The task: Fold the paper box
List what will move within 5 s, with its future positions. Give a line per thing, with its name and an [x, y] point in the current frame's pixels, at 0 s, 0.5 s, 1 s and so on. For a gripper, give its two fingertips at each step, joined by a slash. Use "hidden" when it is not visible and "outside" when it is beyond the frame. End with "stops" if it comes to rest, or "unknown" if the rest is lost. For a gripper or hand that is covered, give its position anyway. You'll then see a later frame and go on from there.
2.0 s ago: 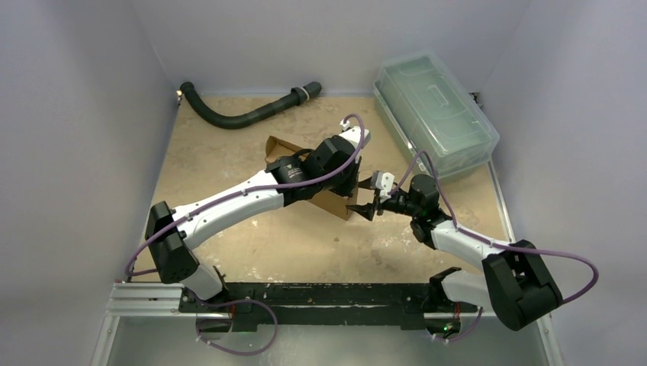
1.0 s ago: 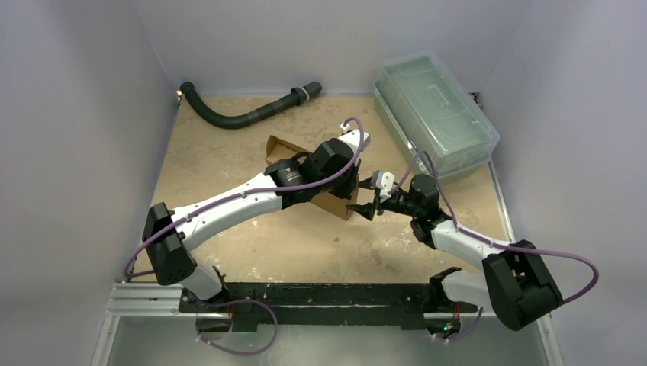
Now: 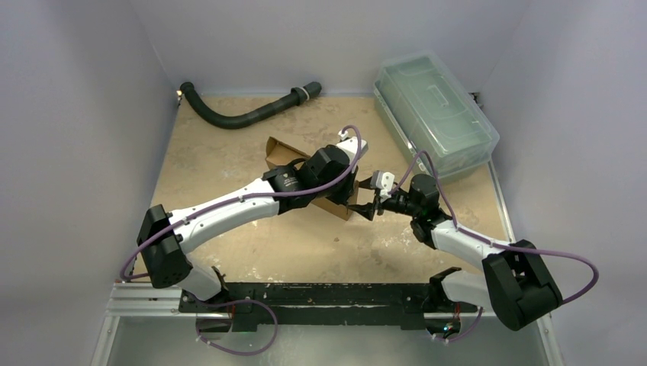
brown cardboard box: [311, 178] [310, 180] [310, 180] [311, 180] [312, 179] [312, 179] [313, 180] [318, 183] [335, 189] stops
robot's left gripper: [352, 191]/[353, 192] [344, 195]/[349, 197] [305, 195]/[319, 202] [259, 195]/[277, 195] [249, 193]/[255, 191] [248, 172]/[248, 172] [267, 164]/[268, 164] [274, 181]/[275, 180] [289, 190]/[290, 190] [272, 187]/[273, 187] [274, 199]/[277, 199]
robot's right gripper: [346, 205]/[351, 186] [345, 205]/[351, 186] [345, 205]/[351, 186] [349, 207]/[355, 178] [370, 200]/[376, 169] [380, 198]/[380, 193] [365, 196]/[365, 196] [372, 184]/[373, 182] [392, 184]/[393, 179] [393, 202]/[394, 198] [381, 193]/[382, 191]

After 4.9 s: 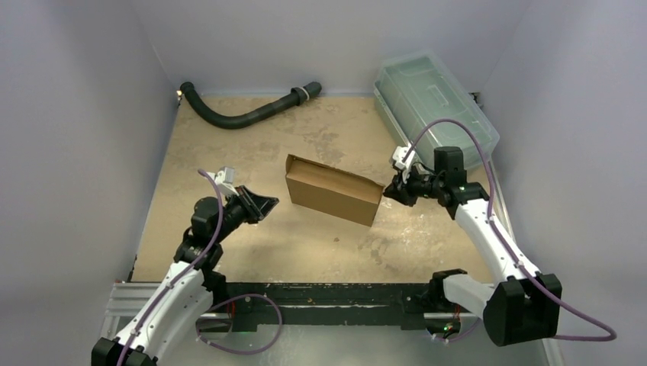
brown cardboard box: [334, 190] [322, 186] [319, 185] [319, 185] [319, 185] [321, 182] stops
robot's left gripper: [275, 199]/[277, 198] [271, 196]/[273, 195] [260, 151]/[269, 150] [272, 146]/[278, 145] [250, 153]/[254, 152] [254, 182]/[256, 181] [261, 180]/[263, 179] [254, 153]/[259, 152] [277, 154]/[280, 153] [278, 158]/[280, 158] [278, 159]/[280, 159]
robot's right gripper: [383, 193]/[384, 191] [369, 175]/[371, 173] [391, 169]/[396, 162] [384, 184]/[385, 179] [371, 217]/[371, 214] [362, 191]/[362, 189] [366, 179]/[367, 177] [373, 205]/[374, 197] [375, 208]/[375, 201] [373, 202]/[374, 195] [373, 170]/[376, 162]

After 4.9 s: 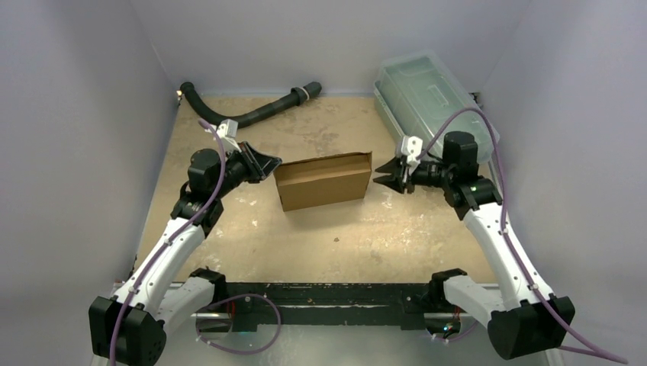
robot's left gripper: [278, 159]/[280, 159] [278, 160]/[280, 160] [278, 161]/[280, 160] [278, 161]/[279, 161] [278, 162]/[279, 162] [277, 165]/[279, 165] [278, 170]/[280, 170] [279, 177]/[281, 177] stops
robot's right gripper: [373, 179]/[375, 171] [372, 151]/[373, 150] [371, 148]/[372, 146] [371, 149]/[372, 148] [371, 151]/[371, 150] [371, 154]/[371, 153] [371, 158]/[372, 157] [371, 163]/[372, 162] [371, 170]/[372, 169] [371, 159]/[372, 158] [367, 159]/[367, 158]

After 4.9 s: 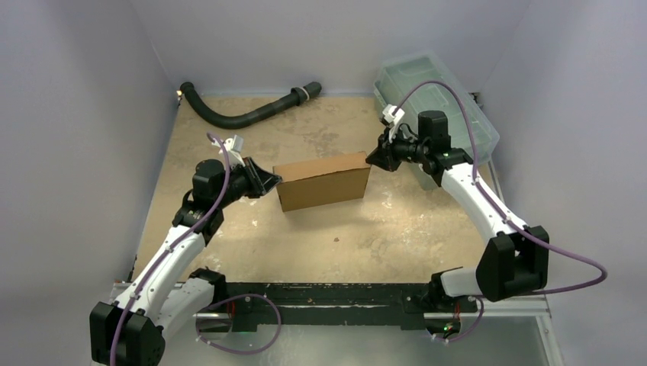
robot's left gripper: [278, 178]/[280, 177] [278, 177]/[280, 177] [278, 178]/[280, 177] [279, 178]/[281, 178] [279, 177]/[282, 177] [272, 168]/[283, 168] [263, 172]/[281, 171] [268, 177]/[283, 174] [276, 176]/[279, 176] [277, 185]/[280, 184] [279, 186]/[282, 185]
robot's right gripper: [367, 159]/[367, 158] [365, 160]/[366, 160] [365, 160]/[366, 158] [346, 165]/[347, 163] [353, 158]/[355, 155] [363, 165]/[365, 162] [370, 181]/[376, 167] stops

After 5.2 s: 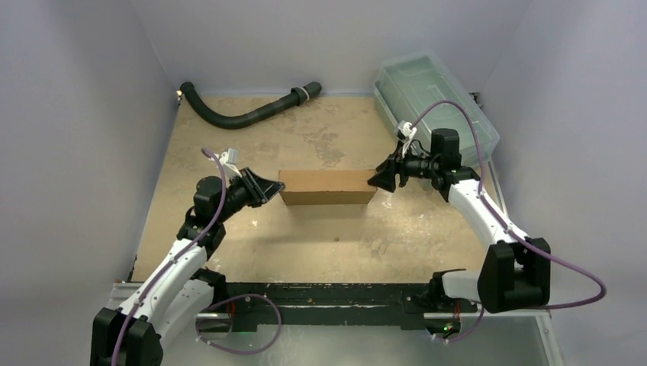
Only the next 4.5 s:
brown cardboard box: [328, 187] [326, 199] [326, 208] [326, 208] [324, 207] [318, 199] [317, 198] [317, 197] [318, 192] [320, 157]
robot's left gripper: [280, 185]/[283, 185] [271, 193]/[280, 190] [264, 199]/[275, 197] [269, 203]/[280, 201] [270, 214]/[276, 211] [279, 217]/[283, 215] [257, 166]/[273, 162] [319, 230]/[322, 231] [317, 229]/[322, 230] [321, 162]/[333, 164]
robot's right gripper: [368, 180]/[375, 170] [370, 174]/[373, 170] [372, 187]/[383, 170] [374, 209]/[374, 208] [360, 240]/[360, 240] [345, 225]/[345, 224] [362, 191]/[362, 187] [376, 190]/[376, 184] [381, 189]/[382, 183] [395, 187]/[406, 163]

